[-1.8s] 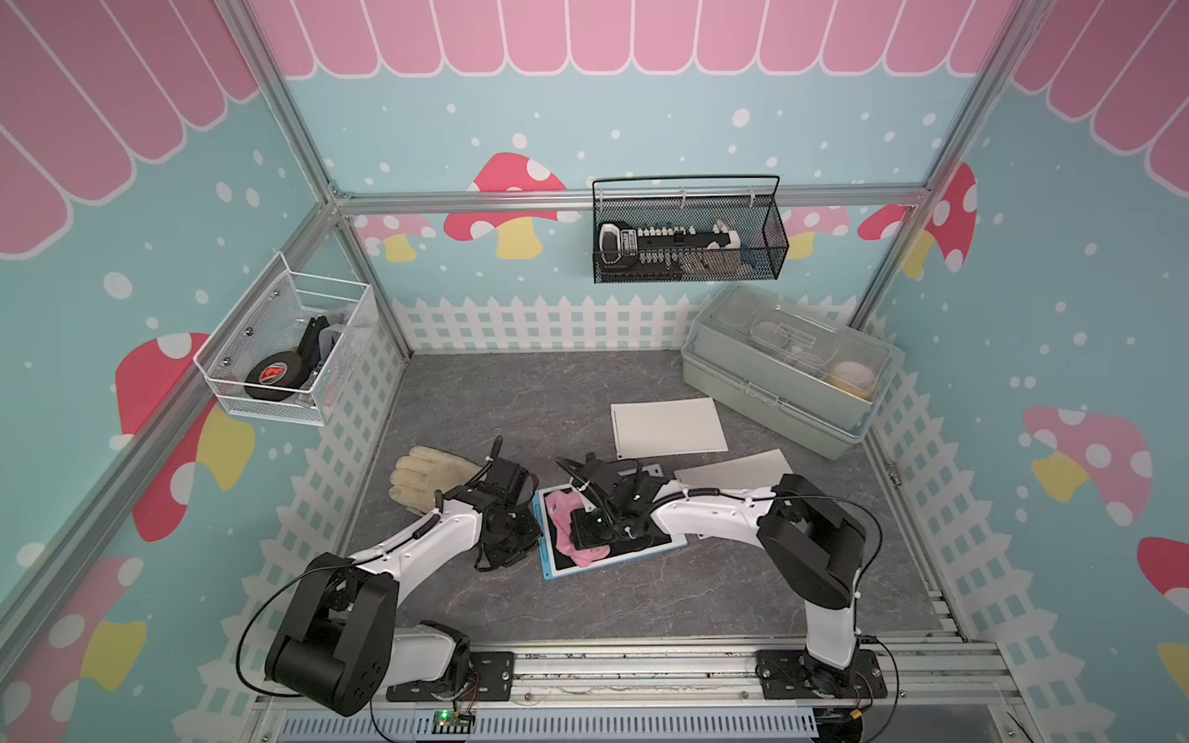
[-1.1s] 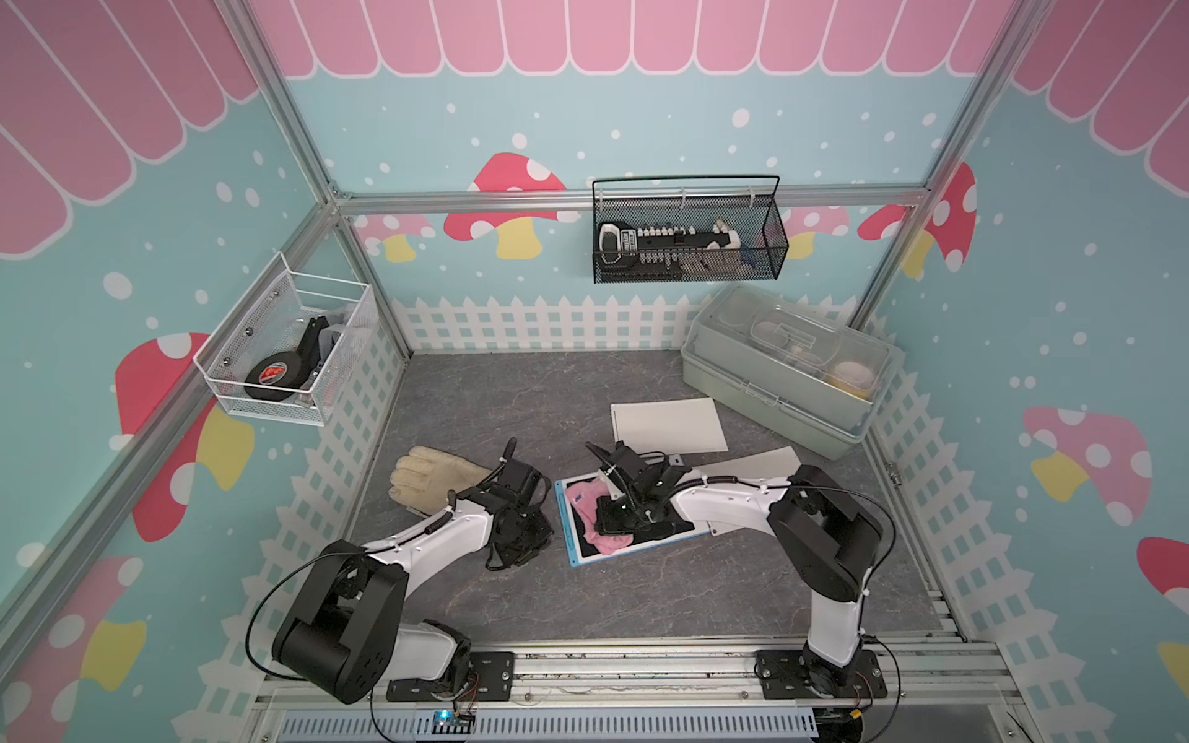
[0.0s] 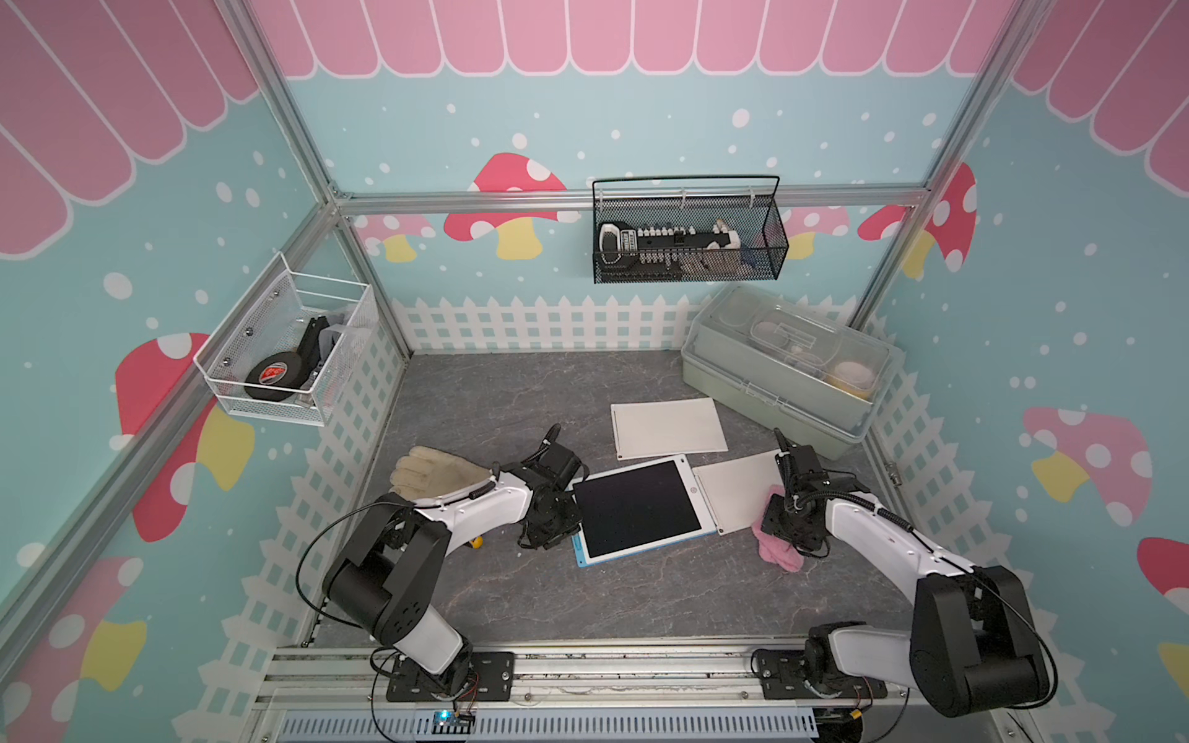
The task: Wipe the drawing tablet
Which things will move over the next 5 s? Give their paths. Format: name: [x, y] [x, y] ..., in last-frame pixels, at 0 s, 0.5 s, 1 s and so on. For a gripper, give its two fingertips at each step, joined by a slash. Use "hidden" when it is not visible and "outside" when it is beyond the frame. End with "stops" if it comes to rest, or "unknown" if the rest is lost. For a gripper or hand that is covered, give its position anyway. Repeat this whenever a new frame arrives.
blue-backed drawing tablet: [637, 509] [637, 509] [637, 509] [624, 513] [624, 513] [624, 513] [621, 513] [623, 524] [628, 546] [634, 534] [639, 528]
pink cloth: [778, 531] [777, 531] [775, 522] [775, 520] [756, 515] [621, 509] [566, 525] [564, 537] [565, 555] [571, 541] [610, 534]
robot's left gripper: [562, 539]/[574, 532] [566, 541]/[580, 533] [565, 542]/[577, 536] [547, 543]/[564, 534] [546, 515]/[558, 507] [547, 517]/[556, 511] [547, 513]/[555, 508] [547, 512]/[554, 507] [550, 508]/[556, 504] stops
robot's right gripper: [769, 526]/[793, 536] [754, 491]/[780, 497] [770, 523]/[804, 533] [774, 532]/[776, 532] [771, 525]/[773, 525] [610, 516]/[611, 516] [557, 526]/[559, 526] [557, 533]/[558, 533] [563, 566]/[564, 565] [568, 535]/[570, 535] [625, 540]/[627, 539]

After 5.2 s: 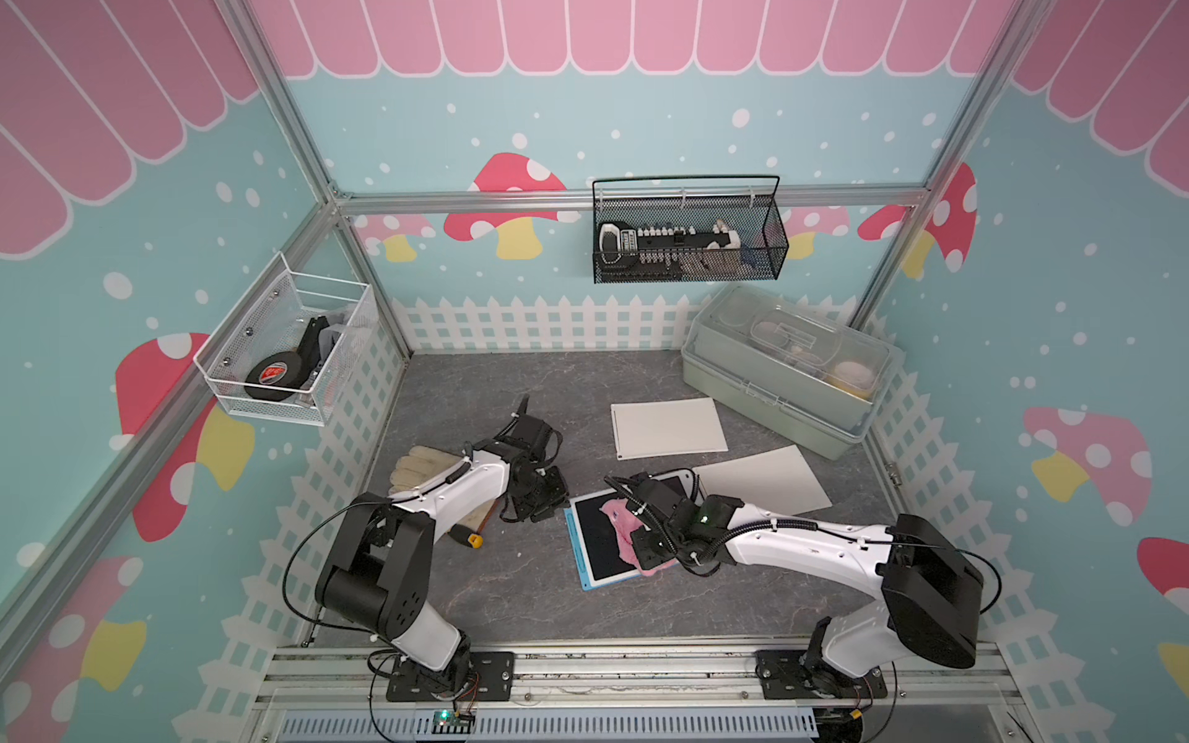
pink cloth: [633, 535] [653, 535] [706, 545] [762, 555] [785, 557] stops
robot's left gripper: [555, 511]/[568, 504] [564, 519]/[574, 513] [561, 523]/[569, 518] [553, 537]/[573, 525] [556, 540]/[574, 526] [555, 543]/[573, 529] [555, 543]/[573, 529] [554, 543]/[573, 528] [548, 540]/[569, 520] [566, 533]/[585, 513] [578, 530]/[598, 510]
robot's right gripper: [641, 544]/[643, 543] [652, 544]/[653, 543] [779, 565]/[793, 572] [758, 502]/[786, 511] [714, 509]/[721, 509] [701, 499]/[714, 497] [700, 502]/[712, 500] [700, 494]/[724, 491] [707, 537]/[735, 543] [693, 534]/[715, 543] [695, 521]/[717, 531]

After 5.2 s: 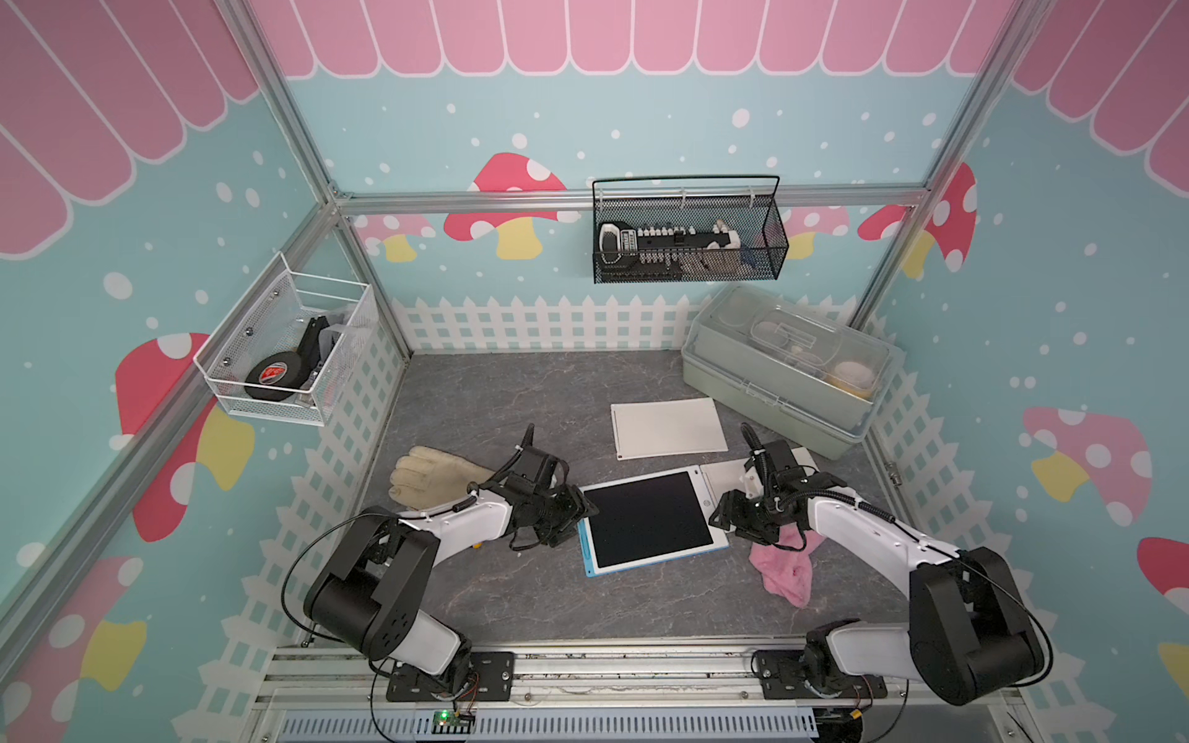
blue-backed drawing tablet: [648, 520] [645, 516] [650, 506] [656, 496] [663, 498] [663, 498] [665, 490] [667, 481] [658, 445] [644, 420] [628, 412]
robot's left gripper: [577, 531]/[597, 512] [576, 532]/[596, 512] [578, 529]/[598, 510] [588, 519]/[608, 501] [593, 518]/[614, 501] [592, 512]/[613, 496] [594, 511]/[615, 495] [601, 505]/[621, 489] [587, 490]/[608, 471] [582, 405]/[589, 368] [585, 418]/[591, 381]
robot's right gripper: [710, 522]/[735, 532] [700, 534]/[722, 543] [700, 529]/[721, 539] [708, 523]/[730, 533] [718, 494]/[742, 502] [712, 488]/[732, 495] [712, 478]/[727, 485] [693, 469]/[701, 476] [683, 458]/[684, 458] [670, 438]/[671, 437] [657, 440]/[658, 438]

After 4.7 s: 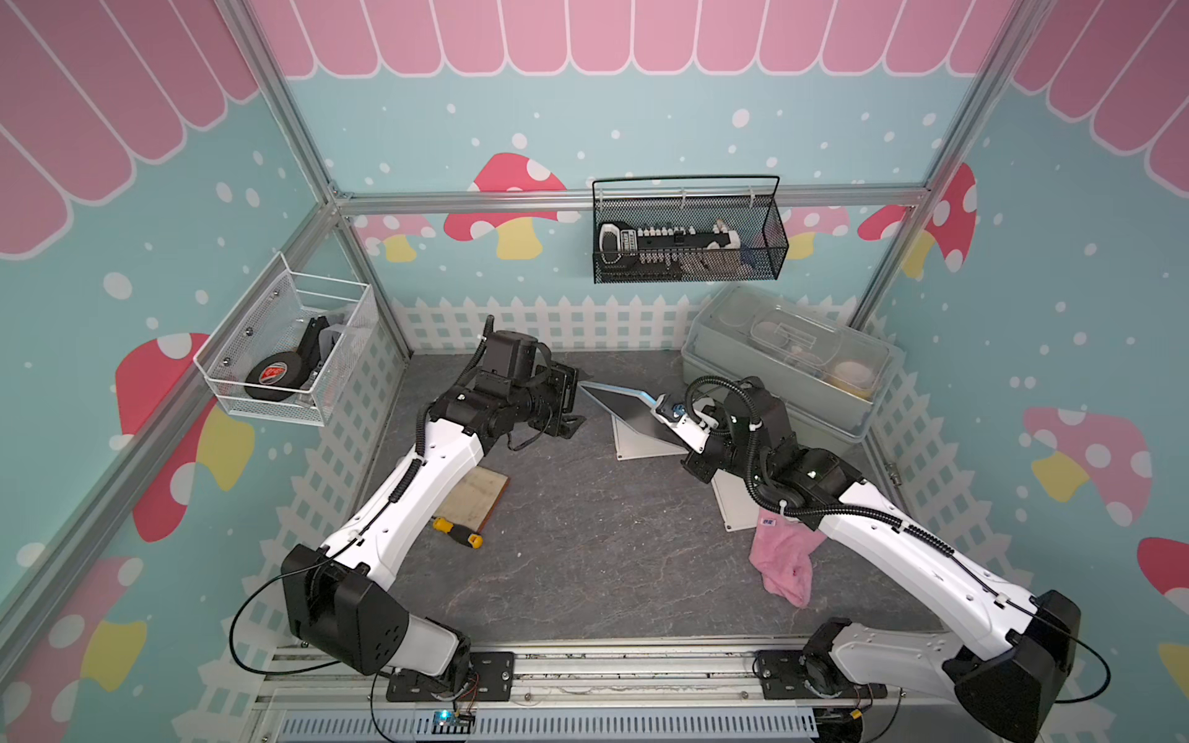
blue-backed drawing tablet: [637, 412] [624, 412] [615, 393] [621, 358] [628, 349] [640, 356] [637, 433] [614, 517] stops
robot's left gripper: [585, 414]/[591, 377] [586, 421]/[591, 386] [595, 400]/[595, 399] [583, 337]/[583, 337] [597, 349]/[597, 349] [610, 369]/[607, 352] [529, 428]/[551, 391] [528, 507]/[558, 479] [528, 533]/[558, 506] [523, 533]/[555, 509] [533, 535]/[567, 515]
robot's right gripper: [668, 429]/[669, 427] [655, 438]/[655, 435] [639, 435]/[653, 405] [680, 395]/[715, 391] [645, 368]/[652, 384] [657, 373]/[658, 375] [667, 434]/[669, 435] [649, 516]/[650, 517] [645, 514]/[652, 520] [688, 494]/[715, 494] [765, 527]/[801, 540]

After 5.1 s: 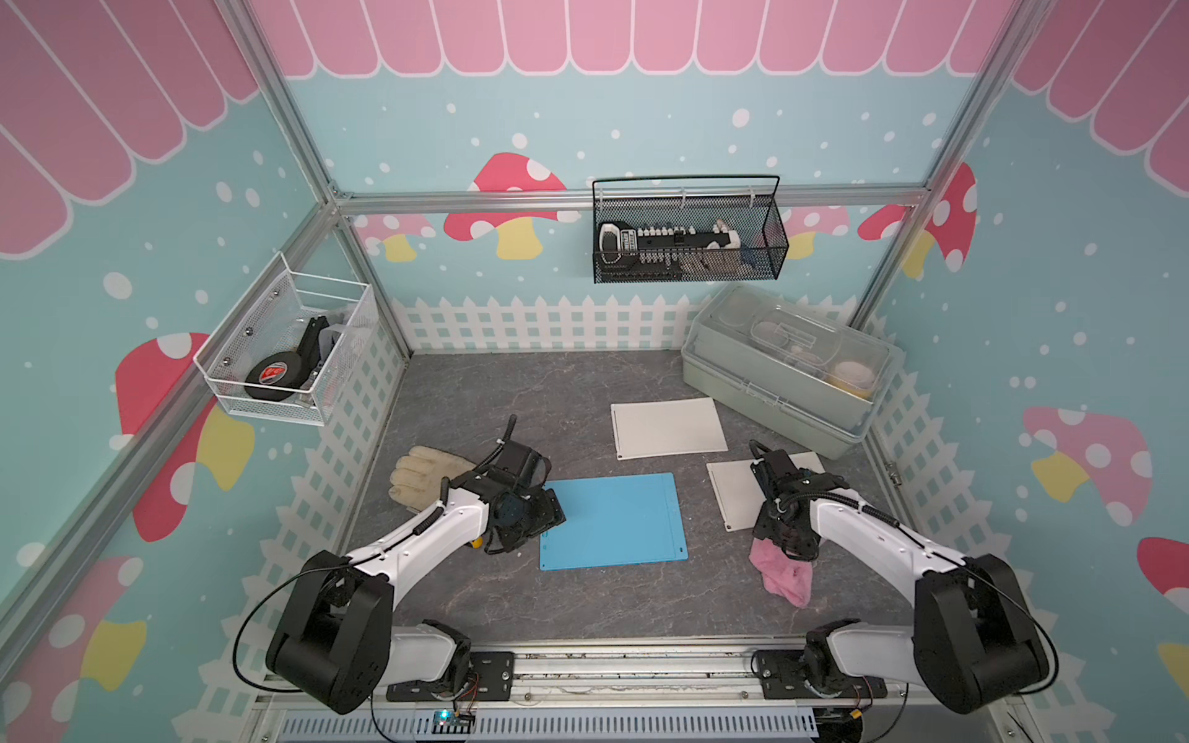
pink cloth: [784, 559] [751, 543] [650, 493] [660, 490] [669, 487] [638, 497] [640, 521] [674, 526] [663, 517] [641, 499] [599, 490]
robot's right gripper: [768, 532]/[800, 546] [764, 508]/[766, 509] [620, 479]/[622, 479] [665, 476]/[666, 476] [612, 482]/[614, 482] [632, 483]/[634, 483] [665, 499]/[666, 498] [680, 504]/[682, 504] [640, 513]/[642, 512] [584, 495]/[585, 495] [565, 482]/[567, 482]

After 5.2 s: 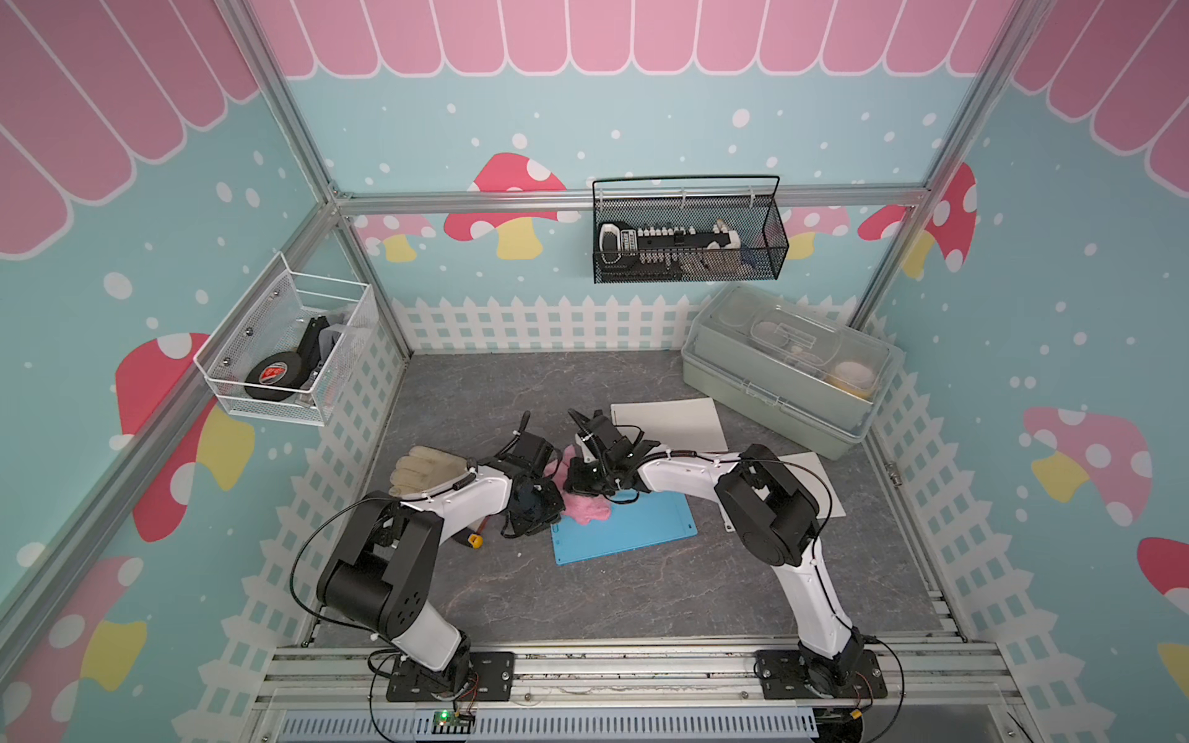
pink cloth: [582, 490] [582, 492] [583, 489] [607, 495] [632, 503] [624, 512] [579, 524] [594, 525] [636, 522] [707, 529] [713, 556]
robot's left gripper: [551, 524]/[558, 520] [543, 532]/[562, 521] [562, 537]/[573, 531] [562, 539]/[567, 535] [553, 522]/[569, 511] [552, 499]/[565, 492] [553, 498]/[558, 496] [556, 498]/[560, 496] [557, 496]/[561, 494] [551, 495]/[569, 487] [534, 501]/[557, 489]
robot's right gripper: [567, 485]/[569, 485] [569, 483]/[570, 483] [563, 485]/[564, 485] [584, 475]/[585, 475] [623, 488]/[625, 488] [620, 502]/[621, 502] [562, 511]/[564, 511] [571, 522]/[572, 522] [646, 512]/[648, 512] [720, 505]/[722, 506] [696, 549]/[700, 549]

